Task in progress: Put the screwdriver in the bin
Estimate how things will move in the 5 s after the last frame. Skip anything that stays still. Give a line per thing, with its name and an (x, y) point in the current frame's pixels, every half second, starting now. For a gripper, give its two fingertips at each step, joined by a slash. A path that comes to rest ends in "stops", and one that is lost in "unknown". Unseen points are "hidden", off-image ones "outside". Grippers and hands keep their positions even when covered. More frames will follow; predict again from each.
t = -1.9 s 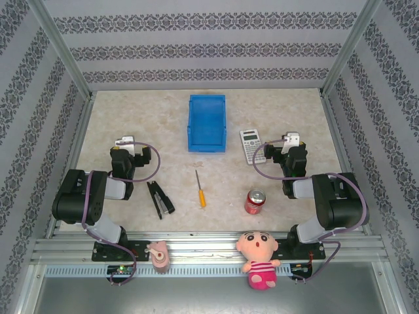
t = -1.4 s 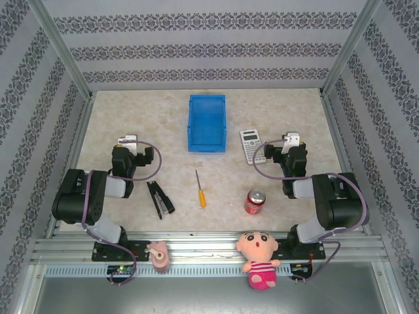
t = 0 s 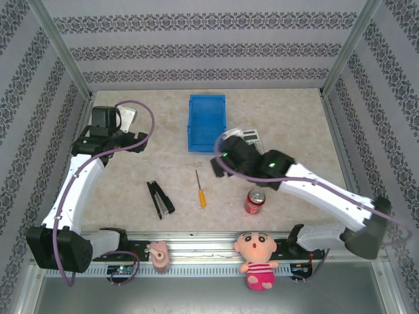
screwdriver with yellow handle: (200, 190) (200, 190) (200, 190) hidden hidden hidden hidden hidden hidden hidden (202, 129)
left gripper: (110, 133)/(144, 137) (108, 136)/(143, 140) (107, 139)/(142, 144) (108, 140)/(142, 145) (108, 141)/(142, 146) (106, 142)/(141, 147) (107, 144)/(141, 149) (109, 147)/(142, 153) (111, 150)/(143, 156) stops
right gripper: (217, 169)/(247, 158) (203, 187)/(231, 177) (195, 199)/(216, 192) (197, 199)/(209, 195) (201, 194)/(207, 192) (207, 185)/(213, 183) (207, 170)/(213, 169) (204, 150)/(210, 149) (201, 132)/(207, 130) (200, 133)/(208, 131) (199, 134)/(209, 133)

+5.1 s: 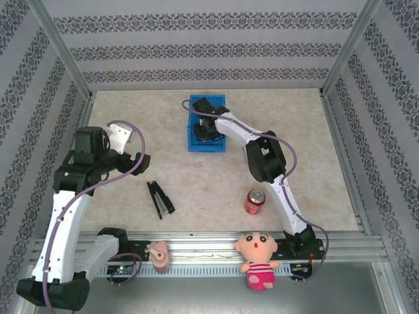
left gripper: (113, 152)/(145, 158) (113, 152)/(145, 158) (112, 151)/(144, 157) (108, 148)/(142, 151) (106, 137)/(142, 139) (109, 136)/(142, 137) (109, 144)/(142, 144) (110, 151)/(142, 149) (112, 151)/(143, 150) (115, 148)/(146, 148) (117, 145)/(147, 147)
right gripper: (199, 135)/(209, 133) (199, 123)/(218, 121) (209, 115)/(237, 111) (233, 128)/(266, 124) (245, 141)/(281, 138) (276, 121)/(310, 126) (285, 128)/(319, 135) (285, 138)/(318, 144) (280, 142)/(312, 147) (275, 143)/(307, 145) (271, 144)/(303, 144)

